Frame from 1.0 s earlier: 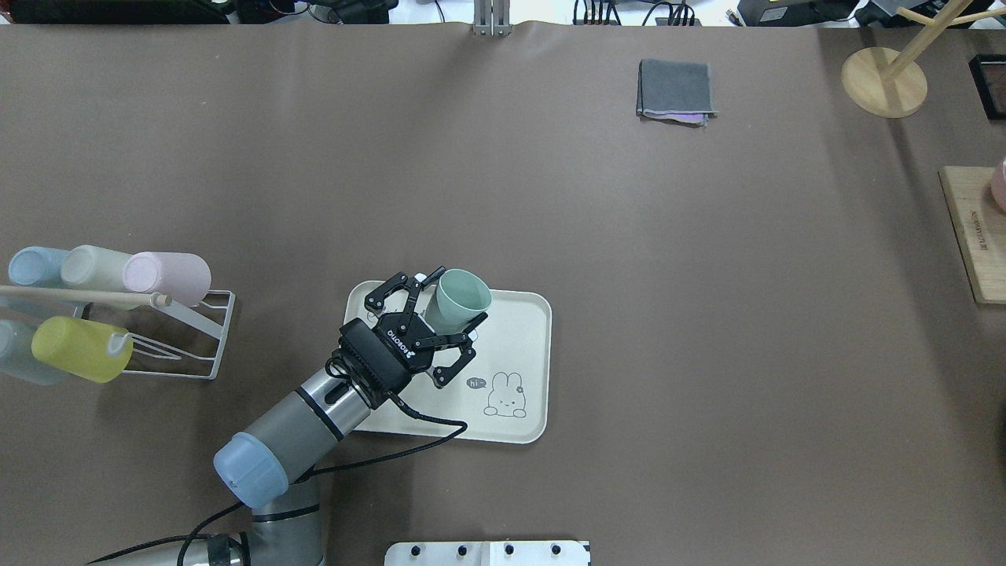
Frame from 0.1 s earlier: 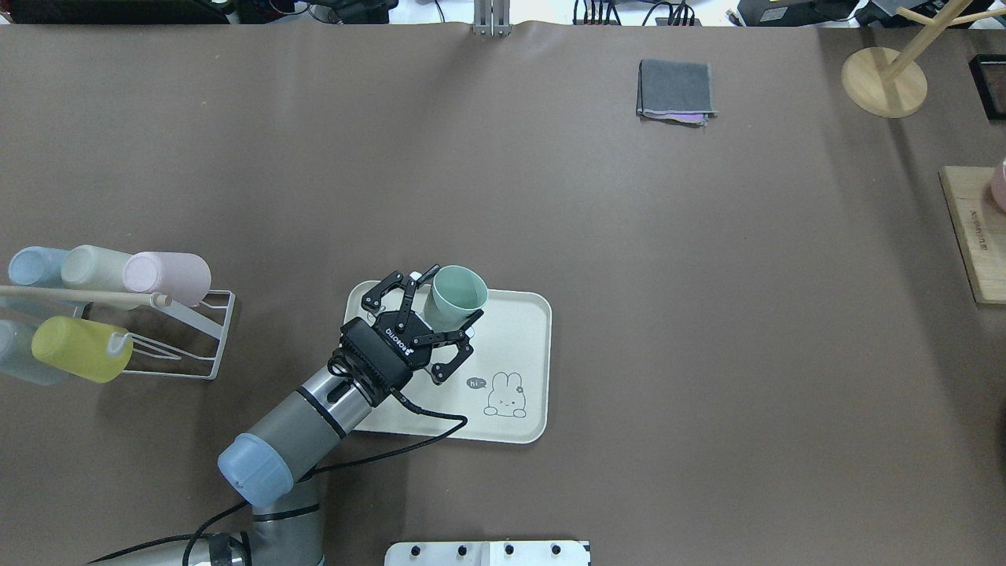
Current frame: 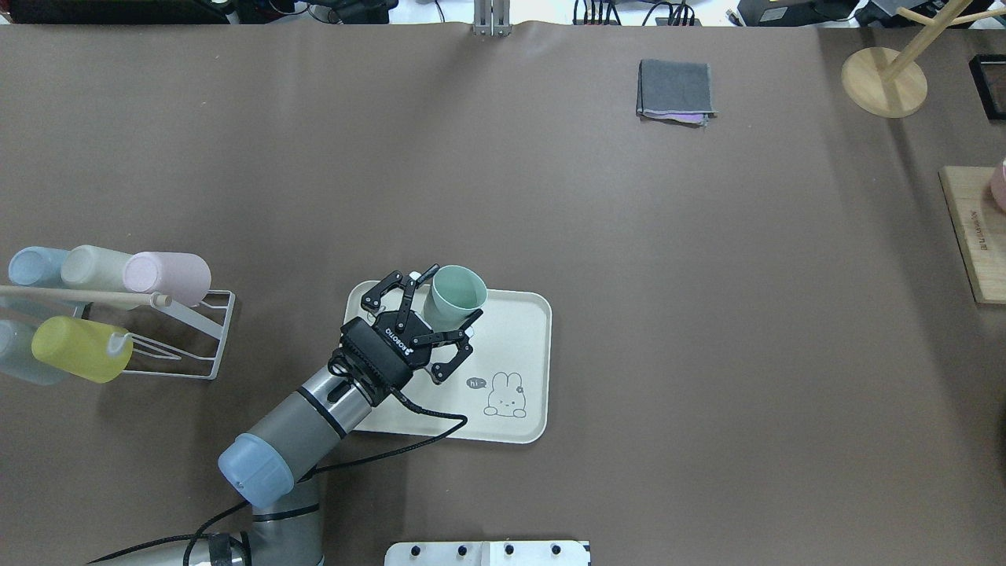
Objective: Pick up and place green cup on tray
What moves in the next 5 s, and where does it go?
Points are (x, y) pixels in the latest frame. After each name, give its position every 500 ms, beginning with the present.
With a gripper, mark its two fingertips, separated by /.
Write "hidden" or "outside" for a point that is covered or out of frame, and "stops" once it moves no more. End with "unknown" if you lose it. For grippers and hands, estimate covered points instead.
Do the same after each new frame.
robot's left gripper: (439, 271)/(478, 311) (436, 271)/(476, 312) (435, 271)/(476, 313) (435, 268)/(476, 310) (422, 252)/(468, 298) (413, 219)/(463, 267) (361, 134)/(414, 184) (194, 68)/(249, 112) (48, 122)/(104, 147) outside outside

